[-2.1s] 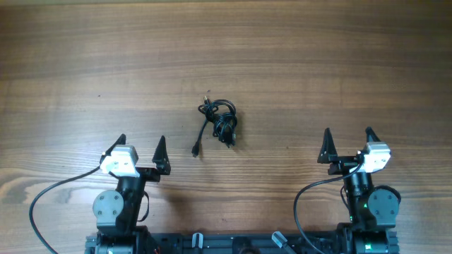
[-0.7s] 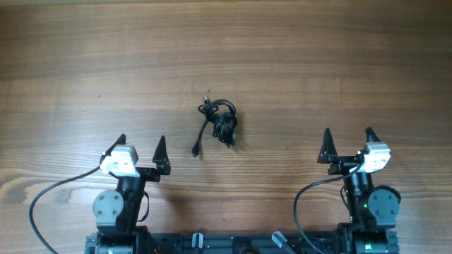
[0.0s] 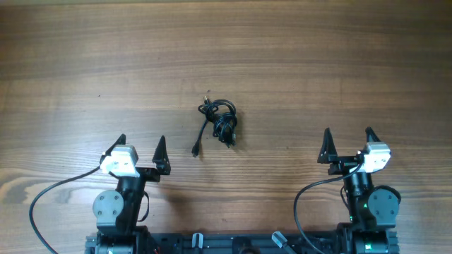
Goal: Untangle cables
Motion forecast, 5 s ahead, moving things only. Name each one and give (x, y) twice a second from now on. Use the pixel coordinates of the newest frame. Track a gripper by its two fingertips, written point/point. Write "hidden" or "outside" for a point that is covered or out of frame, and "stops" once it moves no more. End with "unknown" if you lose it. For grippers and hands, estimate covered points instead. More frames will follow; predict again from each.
robot's left gripper: (126, 135)/(162, 137) (126, 135)/(162, 137) (126, 135)/(162, 137) (126, 137)/(163, 140) (138, 106)/(173, 108) (147, 88)/(180, 94) (149, 91)/(181, 96) (152, 92)/(183, 96) (193, 104)/(211, 107) (194, 100)/(209, 103) (199, 108)/(211, 112)
robot's right gripper: (327, 129)/(366, 128) (327, 129)/(366, 128) (321, 131)/(355, 128) (298, 142)/(329, 126) (290, 129)/(317, 109) (288, 120)/(312, 104) (286, 99)/(308, 87) (287, 109)/(312, 103) (288, 109)/(312, 104) (287, 111)/(311, 107) (287, 114)/(311, 111)

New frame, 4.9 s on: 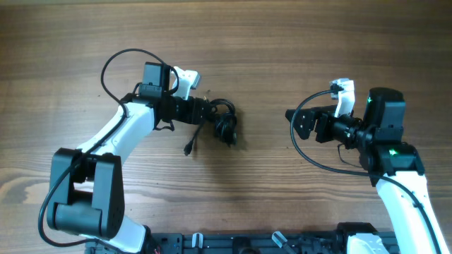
tangled black cables: (218, 122) (219, 121) (215, 80) (236, 109) (249, 118) (256, 124) (261, 128) (267, 132) (239, 136) (246, 133) (248, 133)
robot's left gripper: (198, 107)/(210, 111) (201, 103)/(210, 106) (203, 79)/(203, 79) (219, 97)/(219, 97) (232, 106)/(232, 106) (235, 96)/(235, 96) (232, 98)/(232, 98) (229, 113)/(231, 113) (180, 102)/(181, 101) (220, 130)/(228, 124) (234, 111)/(234, 111)
robot's right gripper: (287, 114)/(311, 110) (287, 115)/(311, 112) (279, 106)/(295, 101) (251, 102)/(264, 93) (240, 96)/(246, 88) (261, 70)/(261, 70) (321, 46)/(322, 46) (260, 110)/(269, 111) (242, 117)/(257, 110) (254, 111)/(271, 109) (247, 118)/(262, 111)

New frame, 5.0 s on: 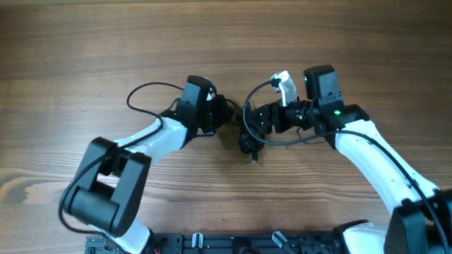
tangled black cables: (248, 133) (226, 130) (230, 121) (233, 111) (228, 132) (264, 130) (279, 131) (281, 131) (280, 129) (279, 127) (246, 89)
robot's left gripper: (234, 111)/(234, 111) (228, 100)/(228, 100) (227, 99)/(227, 99) (199, 81)/(199, 81) (190, 114)/(191, 113) (176, 124)/(196, 104) (215, 117)/(240, 107) (244, 134)/(262, 139) (255, 129)/(268, 139) (265, 130)/(272, 139) (246, 102)/(246, 102)
robot's right gripper: (247, 118)/(262, 111) (237, 129)/(250, 115) (233, 125)/(240, 120) (252, 111)/(252, 111) (238, 120)/(238, 120) (277, 119)/(278, 119) (277, 113)/(303, 121) (295, 107)/(318, 114) (294, 108)/(317, 115) (293, 108)/(315, 115) (280, 110)/(299, 114)

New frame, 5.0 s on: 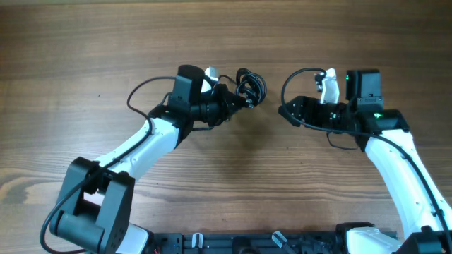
tangled black cables: (246, 89) (254, 96) (253, 94) (250, 91) (250, 82) (236, 86) (230, 101) (241, 100) (251, 104) (260, 109) (270, 115)
robot's left gripper: (246, 102)/(246, 102) (256, 111)/(256, 110) (257, 100)/(257, 100) (261, 100)/(261, 100) (265, 98)/(265, 98) (249, 88)/(249, 88) (237, 99)/(237, 99) (250, 97)/(250, 96) (229, 103)/(229, 102) (241, 103)/(241, 103) (258, 117)/(258, 117)
robot's right gripper: (280, 110)/(299, 114) (265, 106)/(282, 109) (258, 103)/(276, 98) (262, 87)/(270, 86) (261, 74)/(274, 75) (274, 80)/(285, 85) (261, 94)/(269, 98) (243, 96)/(243, 96) (254, 97)/(254, 97) (236, 94)/(237, 94) (252, 65)/(257, 69)

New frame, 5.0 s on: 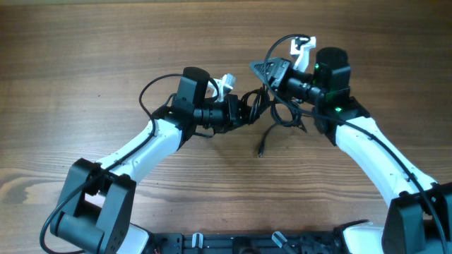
tangled black cables: (270, 115) (271, 122) (272, 129) (265, 128) (252, 123) (239, 118) (238, 117) (250, 119) (262, 122) (272, 121) (277, 119)
robot's left gripper: (258, 117)/(258, 117) (240, 135)/(261, 126) (214, 127)/(236, 117) (234, 127)/(254, 130) (239, 122)/(240, 122) (212, 100)/(212, 100) (222, 105)/(222, 105) (208, 116)/(209, 116) (189, 115)/(189, 115) (188, 115)/(188, 115) (191, 116)/(203, 106)
robot's right gripper: (252, 65)/(257, 69) (249, 89)/(266, 99) (262, 85)/(283, 95) (262, 89)/(283, 98) (263, 92)/(284, 101) (249, 114)/(270, 107) (246, 117)/(251, 114) (276, 117)/(280, 117) (300, 113)/(305, 115) (303, 118)/(324, 124) (291, 92)/(324, 98)

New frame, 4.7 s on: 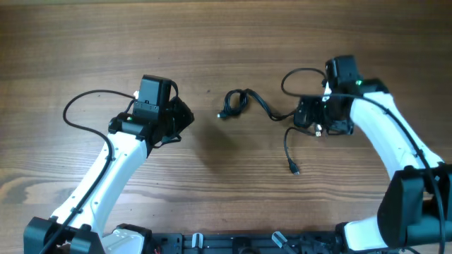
tangled black cables: (277, 119) (277, 119) (276, 118) (274, 113) (271, 106) (270, 104) (269, 101) (269, 99) (265, 97) (261, 96) (260, 96)
robot's left gripper: (184, 119)/(191, 113) (202, 96)/(215, 89) (223, 91)/(236, 92) (230, 94)/(230, 94) (225, 83)/(226, 83) (240, 93)/(240, 93) (240, 108)/(240, 107) (252, 110)/(253, 110) (250, 136)/(251, 136) (235, 112)/(235, 112) (236, 103)/(236, 102)
robot's right gripper: (299, 117)/(331, 126) (289, 92)/(321, 97) (289, 92)/(321, 97) (284, 92)/(314, 97) (233, 102)/(256, 103) (242, 94)/(249, 96) (245, 96)/(246, 97) (252, 84)/(253, 84) (273, 78)/(286, 86) (253, 92)/(265, 94) (251, 98)/(262, 98)

